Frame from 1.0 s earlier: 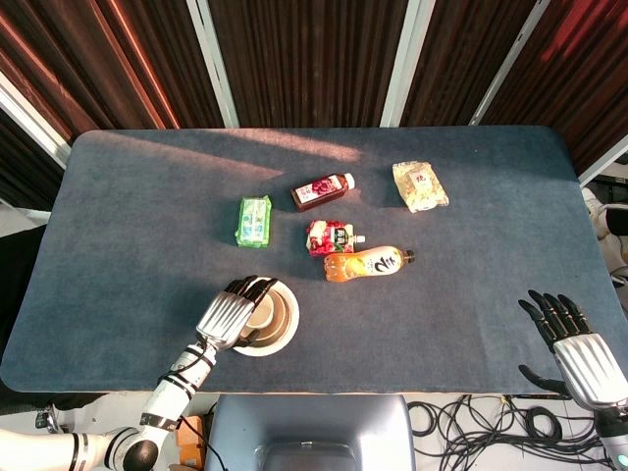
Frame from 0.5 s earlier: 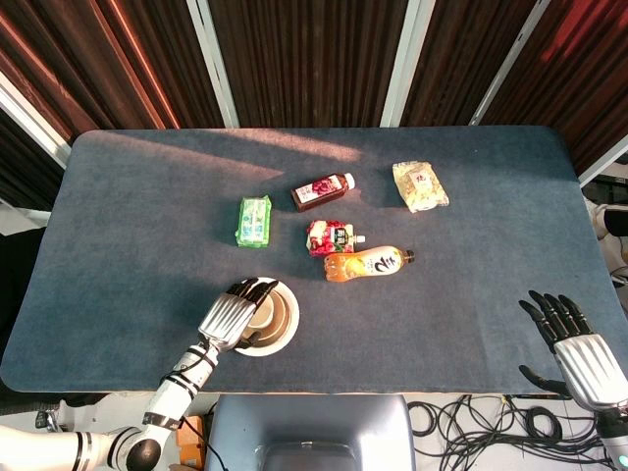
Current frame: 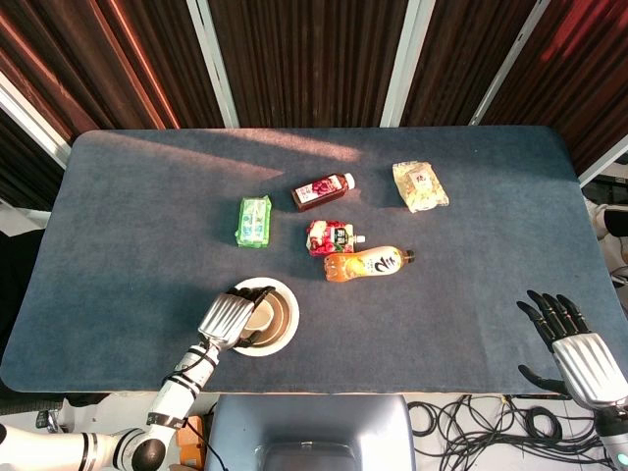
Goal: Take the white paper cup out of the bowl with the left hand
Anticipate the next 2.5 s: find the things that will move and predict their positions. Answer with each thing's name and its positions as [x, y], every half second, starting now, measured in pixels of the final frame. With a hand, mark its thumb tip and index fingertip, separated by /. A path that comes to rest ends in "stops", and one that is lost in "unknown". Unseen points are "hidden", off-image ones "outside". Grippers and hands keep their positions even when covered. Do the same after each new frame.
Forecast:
white paper cup: [257, 314] [248, 312] [188, 303] [161, 303] stops
left robot hand: [260, 332]/[275, 288] [251, 326]/[265, 287] [193, 317]/[202, 276] [166, 318]/[171, 275] [157, 316]/[160, 265] [99, 343]/[93, 287]

